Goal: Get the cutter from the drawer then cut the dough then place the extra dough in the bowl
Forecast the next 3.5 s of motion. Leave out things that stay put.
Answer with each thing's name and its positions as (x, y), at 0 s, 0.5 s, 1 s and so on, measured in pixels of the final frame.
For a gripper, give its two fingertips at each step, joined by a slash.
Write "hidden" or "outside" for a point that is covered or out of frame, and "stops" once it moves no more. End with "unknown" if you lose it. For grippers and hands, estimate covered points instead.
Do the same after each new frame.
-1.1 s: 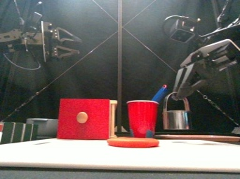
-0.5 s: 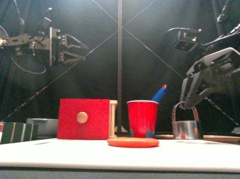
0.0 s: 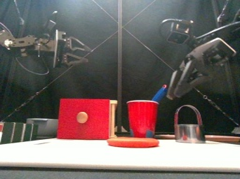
red drawer with wooden knob: (85, 119) (85, 119) (85, 119) (85, 119) (88, 119) stops
robot's left gripper: (83, 60)/(87, 51) (87, 80)/(94, 74) (91, 95)/(94, 95) (95, 108)/(97, 109) (94, 109)/(96, 111) (95, 109)/(97, 111) stops
robot's right gripper: (177, 86)/(167, 92) (136, 77)/(134, 82) (91, 91)/(91, 91) (70, 105)/(70, 105) (77, 110)/(77, 110) (77, 112)/(77, 112) (71, 111)/(71, 111) (70, 113)/(70, 113)

